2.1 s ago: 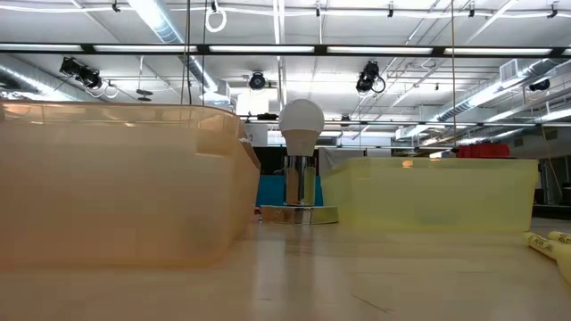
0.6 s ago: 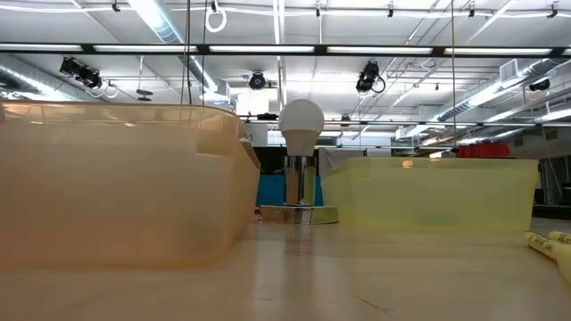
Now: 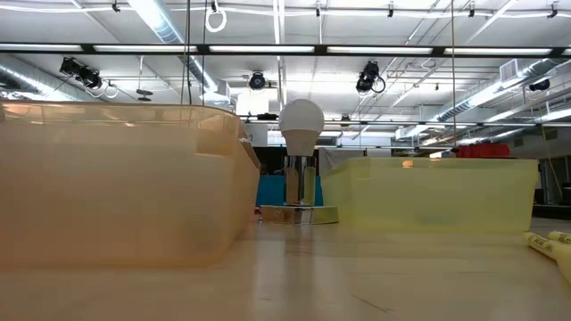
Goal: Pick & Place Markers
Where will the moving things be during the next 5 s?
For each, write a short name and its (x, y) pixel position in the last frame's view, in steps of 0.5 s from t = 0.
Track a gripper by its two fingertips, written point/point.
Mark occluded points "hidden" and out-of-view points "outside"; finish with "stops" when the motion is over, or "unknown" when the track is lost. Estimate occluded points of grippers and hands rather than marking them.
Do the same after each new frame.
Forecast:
yellow marker: (555, 251) (555, 251) (555, 251) (555, 251) (555, 251) (555, 251) (547, 250) stops
robot's right gripper: outside outside outside outside outside/(563, 168) outside/(562, 214) outside/(569, 264) outside outside outside outside

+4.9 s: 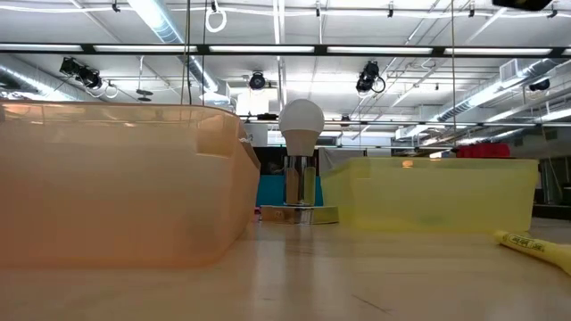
yellow marker: hidden hidden (452, 28) (383, 63) (335, 91) (324, 102) (314, 119) (304, 151) hidden hidden hidden
robot's right gripper: outside outside (452, 31)/(452, 31) (375, 65)/(375, 65) (334, 95)/(334, 95) (323, 101)/(323, 101) (318, 121)/(318, 121) (301, 154)/(301, 154) (292, 183)/(292, 183) (290, 186)/(290, 186) (288, 186)/(288, 185)

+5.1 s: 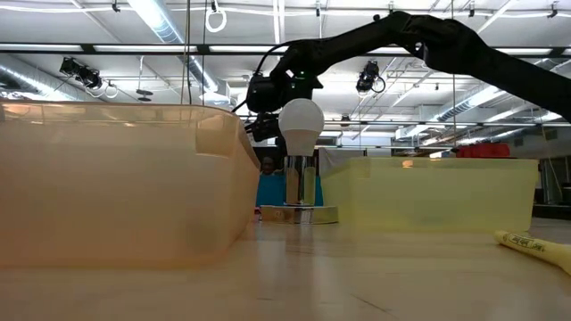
robot's right gripper: (289, 186)/(289, 185) (303, 133)/(303, 134) (324, 95)/(325, 98) (318, 81)/(318, 87) (319, 55)/(315, 64) (332, 22)/(325, 36) outside outside outside outside (567, 70)/(501, 82)

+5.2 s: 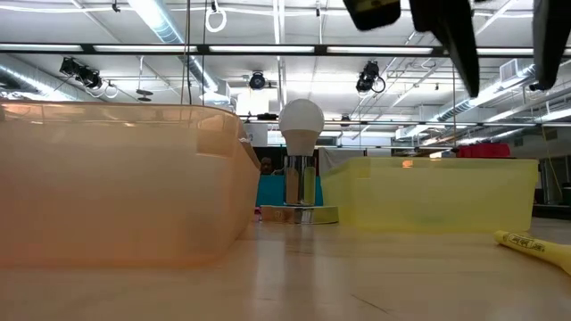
yellow marker: (542, 250) (542, 250) (542, 250) (526, 194) (510, 138) (483, 82) (438, 38) (406, 48) (372, 62) (331, 88) (306, 114)
robot's right gripper: (540, 89)/(479, 97) (546, 166)/(487, 166) (546, 232)/(488, 225) (545, 254)/(510, 249) (523, 202)/(520, 202) (525, 98)/(524, 99) (468, 27)/(467, 27) (462, 24)/(462, 24) (394, 58)/(393, 58) (336, 79)/(336, 80) (328, 115)/(328, 115)

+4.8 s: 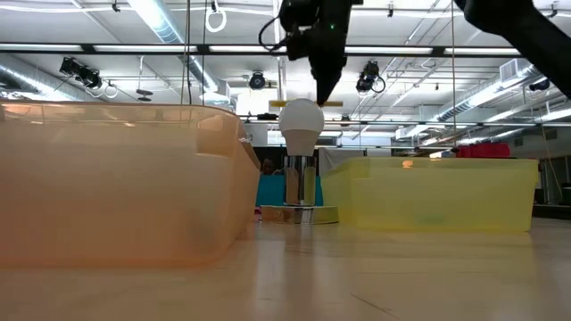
yellow marker: (306, 104) (307, 128) (302, 140) hidden hidden hidden hidden hidden hidden hidden hidden
robot's right gripper: (322, 102)/(322, 102) (322, 123)/(322, 123) (315, 139)/(315, 139) (304, 171)/(304, 171) (301, 186)/(301, 186) (305, 187)/(305, 187) (306, 182)/(307, 181) (280, 131)/(290, 133) (260, 53)/(271, 60) (326, 10)/(336, 17) (382, 47)/(390, 56)

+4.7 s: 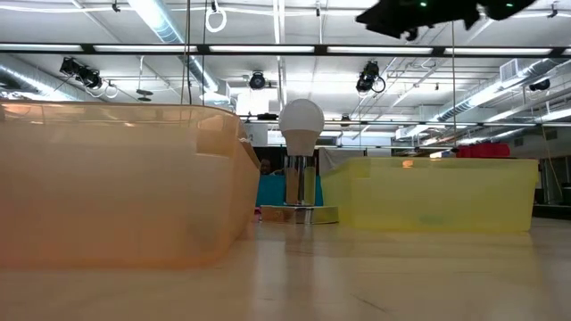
robot's left gripper: outside outside outside outside outside outside outside outside outside (217, 14)/outside (215, 47)/(220, 22)
robot's right gripper: (353, 18)/(362, 25) (398, 69)/(406, 78) (421, 80)/(429, 91) (428, 107)/(437, 115) (433, 119)/(441, 127) stops

